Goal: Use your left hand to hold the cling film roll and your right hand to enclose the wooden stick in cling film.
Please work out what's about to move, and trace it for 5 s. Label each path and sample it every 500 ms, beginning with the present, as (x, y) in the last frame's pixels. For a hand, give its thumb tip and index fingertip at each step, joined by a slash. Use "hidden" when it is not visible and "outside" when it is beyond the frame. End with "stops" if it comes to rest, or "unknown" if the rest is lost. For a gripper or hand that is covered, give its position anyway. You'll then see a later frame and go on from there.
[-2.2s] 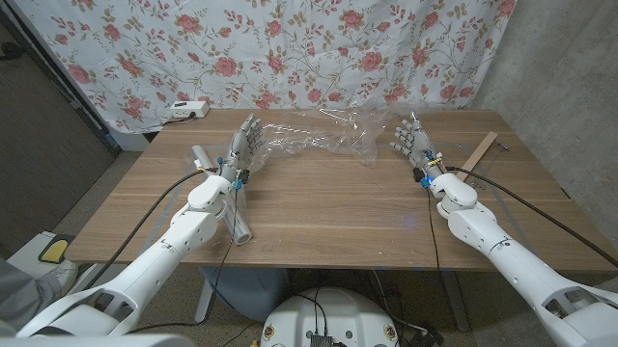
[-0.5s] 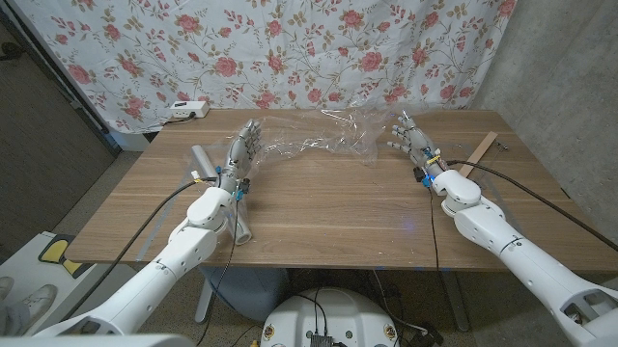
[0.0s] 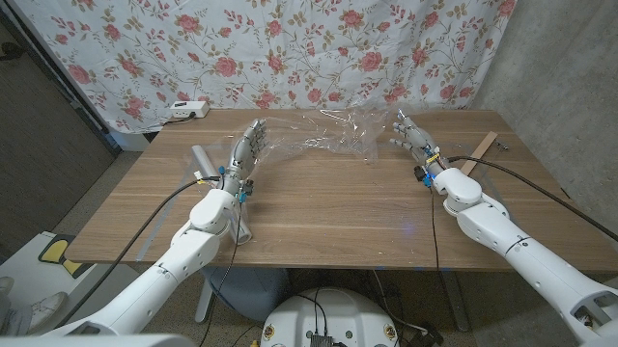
right robot hand: (400, 110)/(398, 117) (398, 111)/(400, 118) (398, 110)/(401, 115) (400, 110)/(406, 113) (402, 110)/(413, 112) (406, 110)/(421, 111) (409, 111)/(428, 110) (412, 113)/(433, 113) (416, 115)/(437, 116) (418, 117)/(441, 119) (419, 120)/(444, 122)

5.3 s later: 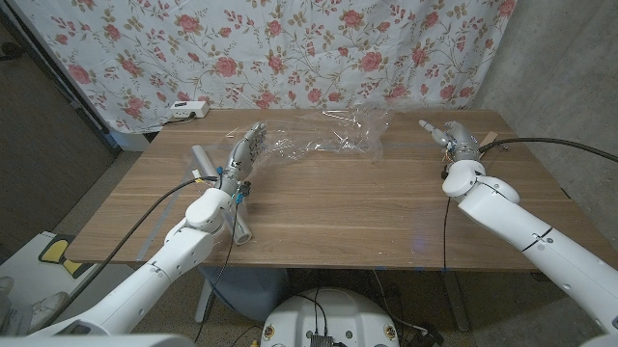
right robot hand: (420, 121)/(446, 124) (423, 125)/(449, 127) (427, 128)/(452, 130) (430, 130)/(455, 133) (433, 132)/(458, 136) (435, 134)/(460, 140) (437, 135)/(462, 142) (439, 136)/(464, 144) (439, 137)/(465, 145) (440, 139)/(466, 147) (440, 142)/(466, 150)

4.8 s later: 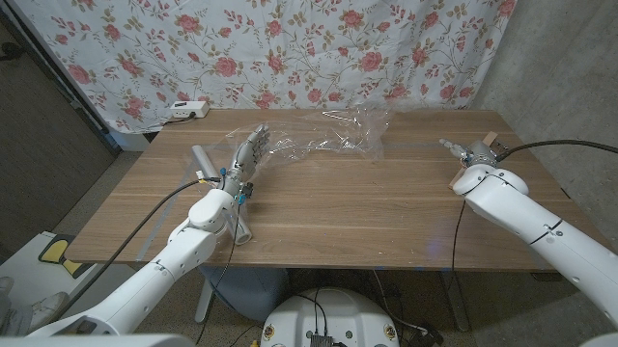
right robot hand: (440, 141)/(466, 148) (440, 144)/(466, 151) (440, 147)/(466, 154) (440, 150)/(466, 157) (439, 150)/(467, 160) (438, 149)/(467, 162) (438, 149)/(467, 163) (440, 153)/(468, 166) (441, 157)/(469, 170) (442, 159)/(471, 173) (444, 161)/(472, 174)

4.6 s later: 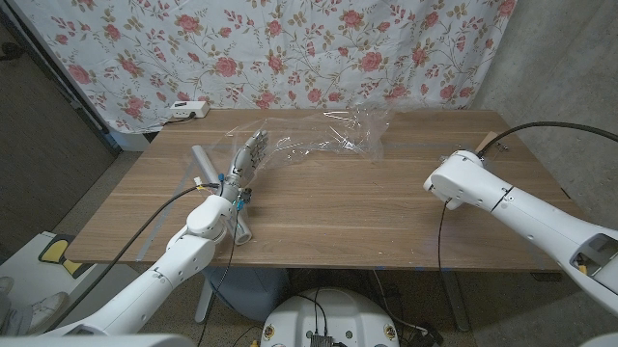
right robot hand: (442, 159)/(471, 173) (444, 161)/(472, 174) (448, 164)/(472, 174) (453, 167)/(472, 174) (457, 169)/(472, 173) (459, 170)/(472, 173) stops

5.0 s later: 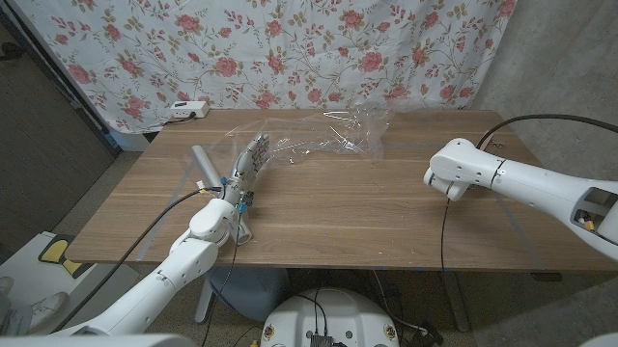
wooden clip hanger: (475, 158) (475, 158) (473, 157) (471, 155) (470, 154) (472, 155) (480, 153) (487, 153) (491, 153) (493, 147) (491, 136)
right robot hand: (463, 169)/(474, 171) (463, 169)/(474, 171) (463, 168)/(475, 169) (463, 168)/(475, 168) (463, 168)/(476, 168) (465, 168)/(478, 168) (474, 168)/(487, 165) (482, 167)/(495, 163) (486, 164)/(499, 160) (488, 158)/(502, 156) (492, 153)/(505, 151)

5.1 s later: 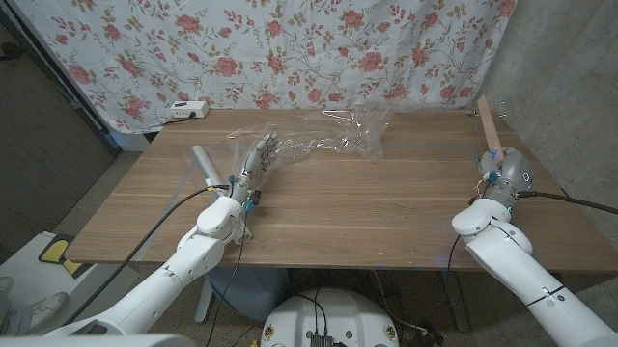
wooden clip hanger: (491, 134) (487, 127) (483, 123) (482, 122) (480, 121) (476, 117) (471, 113) (463, 108) (455, 101) (454, 94) (453, 93)
left robot hand: (268, 133)/(276, 135) (268, 132)/(276, 134) (268, 131)/(276, 133) (271, 131)/(278, 133) (272, 130)/(280, 132) (272, 127)/(279, 130) (272, 124)/(278, 127) (271, 121)/(277, 123) (269, 119)/(276, 120) stops
right robot hand: (492, 152)/(505, 150) (492, 148)/(505, 147) (493, 148)/(503, 148) (493, 148)/(502, 149) (493, 148)/(501, 149) (491, 146)/(498, 147) (489, 144)/(495, 145) (484, 138)/(488, 141) (481, 130)/(483, 136) (484, 125)/(483, 132) (484, 122)/(482, 130)

